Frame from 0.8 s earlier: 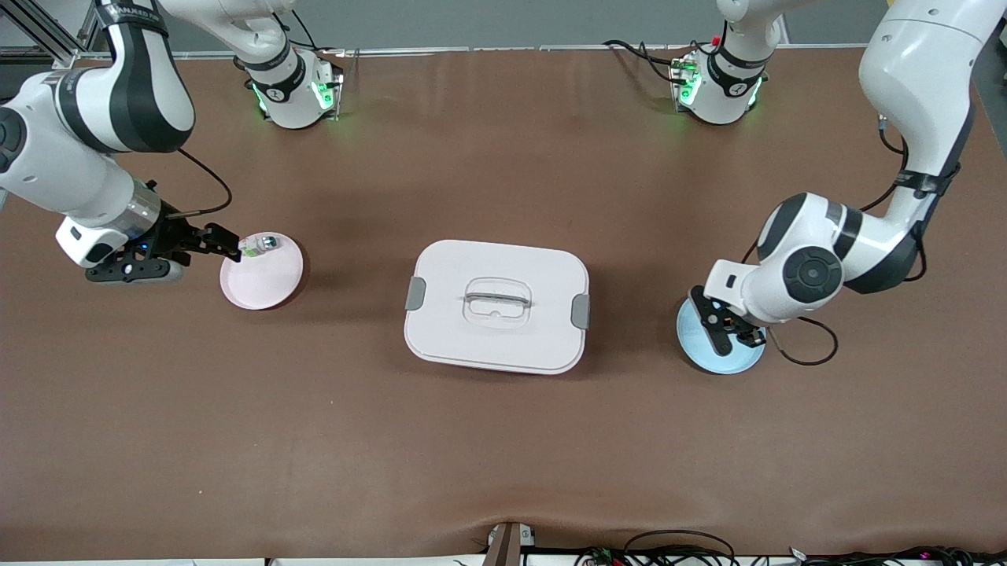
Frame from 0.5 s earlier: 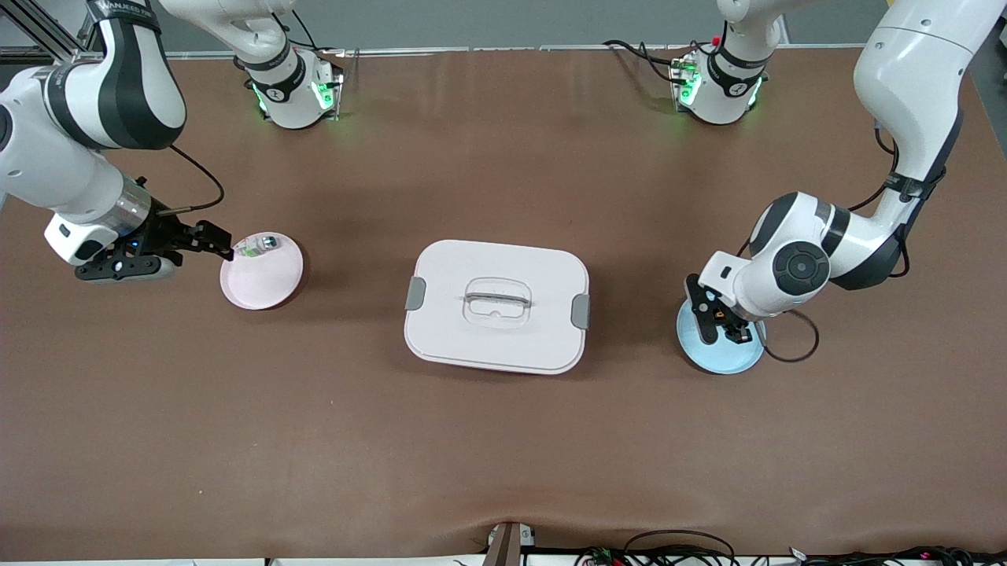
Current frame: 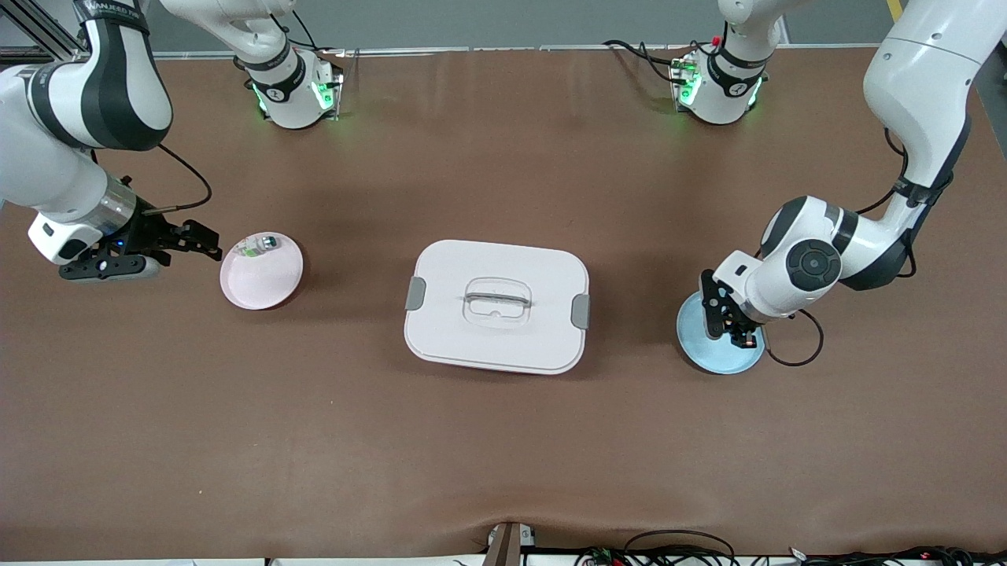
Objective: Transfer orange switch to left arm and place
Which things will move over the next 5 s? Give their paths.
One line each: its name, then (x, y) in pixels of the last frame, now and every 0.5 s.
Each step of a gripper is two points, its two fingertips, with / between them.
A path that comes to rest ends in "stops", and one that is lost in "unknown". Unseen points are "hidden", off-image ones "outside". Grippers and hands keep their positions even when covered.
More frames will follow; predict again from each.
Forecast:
robot's left gripper: (727, 316)/(729, 331) (724, 318)/(726, 333) (724, 318)/(726, 333) (729, 315)/(730, 342) (749, 316)/(758, 360) (735, 318)/(762, 360) (715, 332)/(764, 356) (725, 335)/(779, 347) (737, 320)/(795, 326) (754, 296)/(818, 300) (791, 263)/(857, 259)
robot's right gripper: (169, 261)/(217, 256) (141, 259)/(193, 253) (116, 250)/(171, 244) (75, 227)/(136, 222) (59, 216)/(122, 212) (53, 207)/(117, 204) (50, 201)/(115, 198) stops

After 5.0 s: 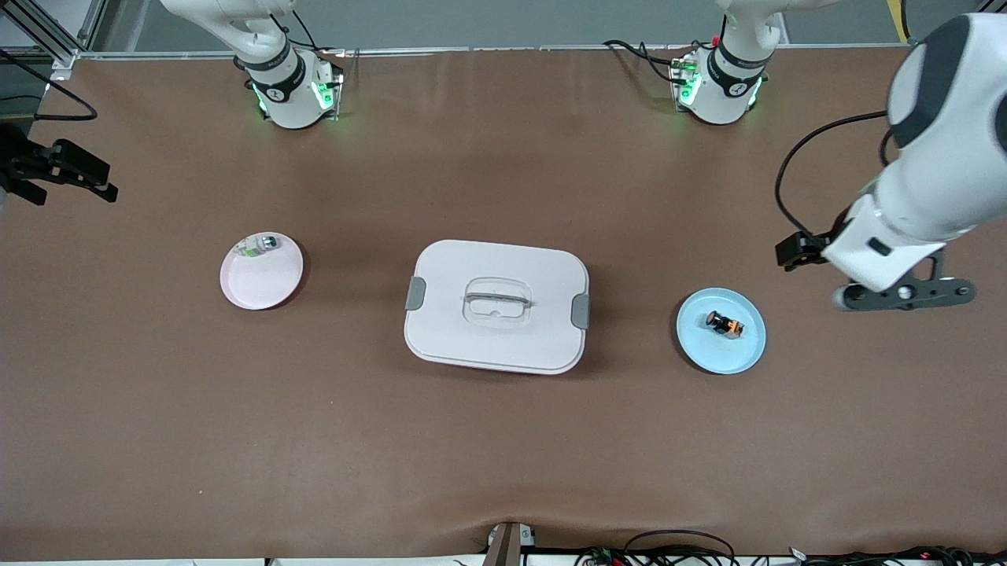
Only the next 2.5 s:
robot's left gripper: (789, 264)/(856, 260) (855, 224)/(921, 213) (866, 209)/(929, 198) (838, 163)/(903, 157) (830, 147)/(895, 143) (835, 151)/(901, 145)

